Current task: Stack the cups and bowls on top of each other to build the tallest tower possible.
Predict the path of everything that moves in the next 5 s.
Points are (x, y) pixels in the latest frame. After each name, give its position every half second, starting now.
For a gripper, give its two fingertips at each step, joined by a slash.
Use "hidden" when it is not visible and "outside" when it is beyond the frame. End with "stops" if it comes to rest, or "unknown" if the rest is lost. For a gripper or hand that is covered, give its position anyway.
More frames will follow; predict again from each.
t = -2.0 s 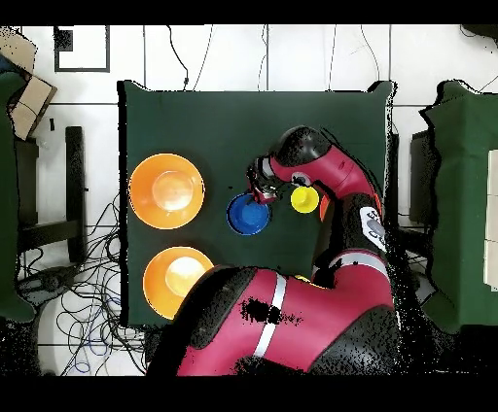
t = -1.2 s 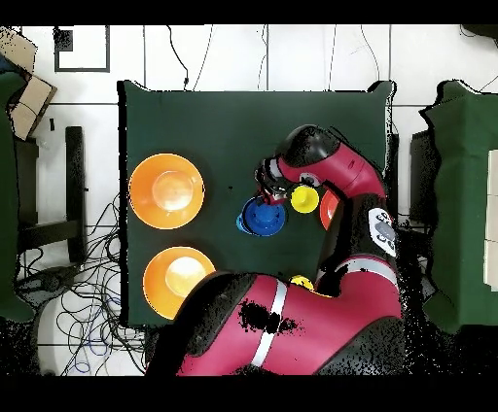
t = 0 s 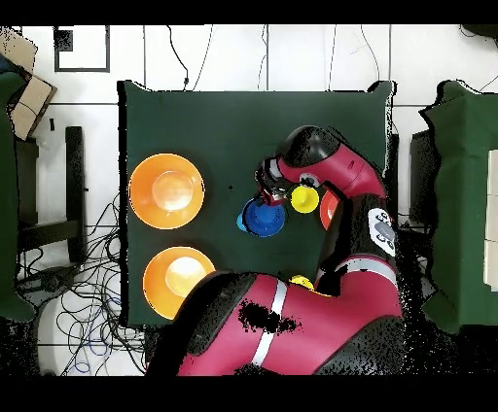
gripper: (255, 199)/(255, 199) (255, 199)/(255, 199) (255, 199)/(255, 199) (255, 199)/(255, 199) (255, 199)/(255, 199) (254, 199)/(254, 199) (253, 199)/(253, 199) (254, 200)/(254, 200) (253, 200)/(253, 200) (248, 200)/(248, 200) (245, 200)/(245, 200)

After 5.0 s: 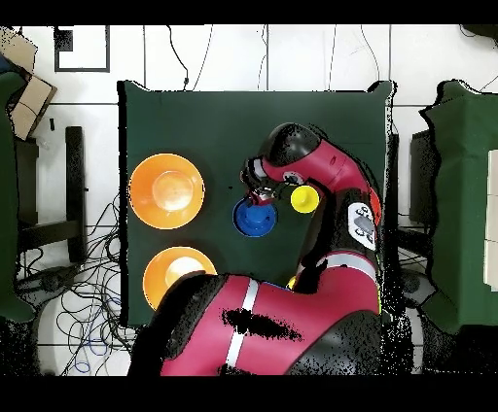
dark blue cup: (255, 217) (252, 217) (250, 218) (248, 219) (249, 221) (248, 221) (248, 222) (246, 227) stops
gripper: (245, 200)/(245, 200) (242, 199)/(242, 199) (240, 200)/(240, 200) (239, 200)/(239, 200) (240, 202)/(240, 202) (240, 204)/(240, 204) (239, 203)/(239, 205) (237, 197)/(242, 211) stops

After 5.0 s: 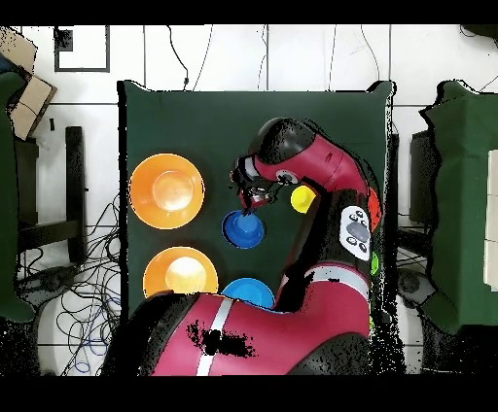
gripper: (237, 194)/(242, 208) (236, 196)/(242, 210) (236, 197)/(242, 212) (244, 197)/(250, 212) (250, 194)/(257, 209) (259, 191)/(265, 206) (264, 194)/(270, 210) (265, 207)/(270, 222) (267, 223)/(272, 238) (270, 238)/(274, 254) (268, 249)/(272, 264)

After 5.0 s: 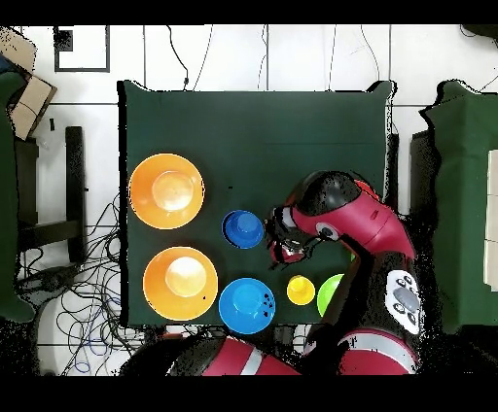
gripper: (268, 249)/(272, 264) (267, 255)/(270, 270) (266, 257)/(269, 272) (266, 257)/(269, 272) (268, 254)/(271, 269) (272, 248)/(275, 263) (273, 251)/(276, 266) (279, 260)/(282, 275) (275, 273)/(278, 289) (276, 272)/(278, 288) (273, 264)/(275, 280)

